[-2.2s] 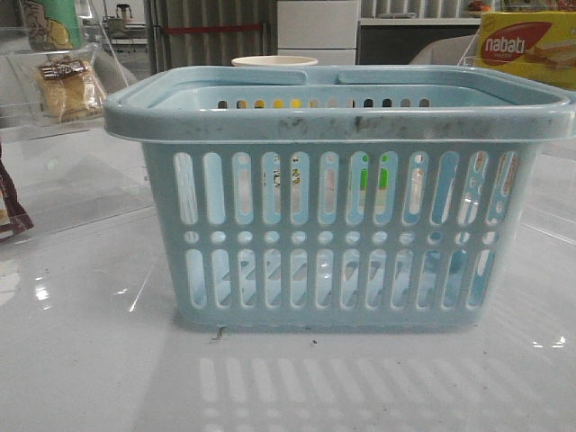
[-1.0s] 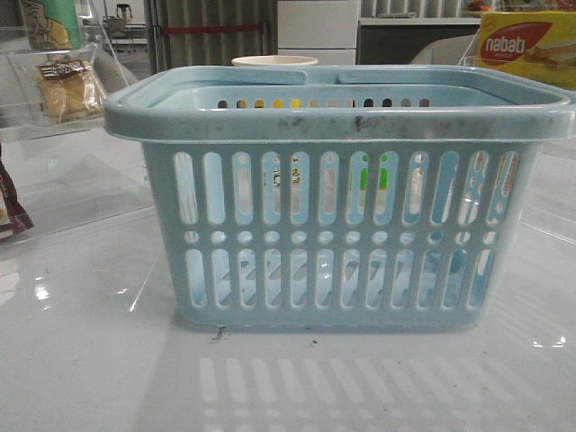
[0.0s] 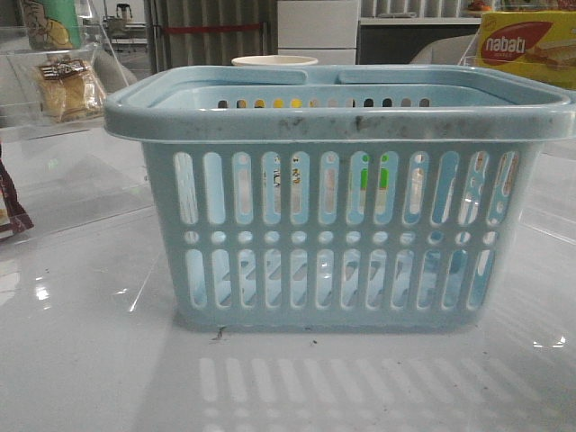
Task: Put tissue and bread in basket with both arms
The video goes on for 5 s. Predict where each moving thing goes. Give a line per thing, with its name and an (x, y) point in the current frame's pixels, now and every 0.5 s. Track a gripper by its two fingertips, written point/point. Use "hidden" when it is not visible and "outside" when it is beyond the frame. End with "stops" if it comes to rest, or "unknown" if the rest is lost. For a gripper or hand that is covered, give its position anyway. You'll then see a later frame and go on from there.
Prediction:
black tissue pack: hidden hidden hidden hidden hidden hidden hidden hidden (410, 221) (435, 277) (435, 277)

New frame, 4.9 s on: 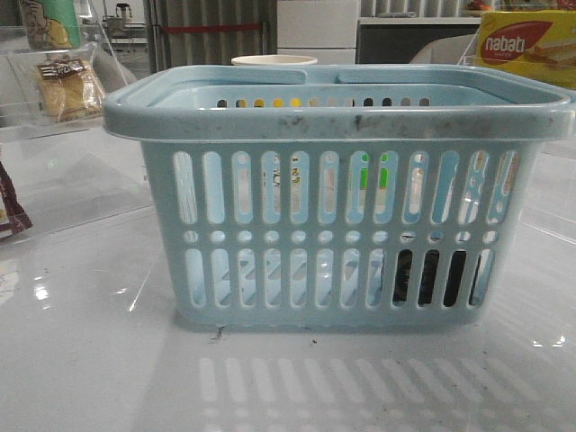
bread in clear wrapper: (65, 86) (65, 86) (73, 86) hidden hidden hidden (304, 141) (291, 182) (287, 230) (282, 235) (282, 235)
left gripper: outside (13, 79)/(77, 73) (67, 98)/(79, 88) outside outside outside (268, 135)/(284, 129) (253, 105)/(286, 103) (229, 33)/(277, 39) outside outside

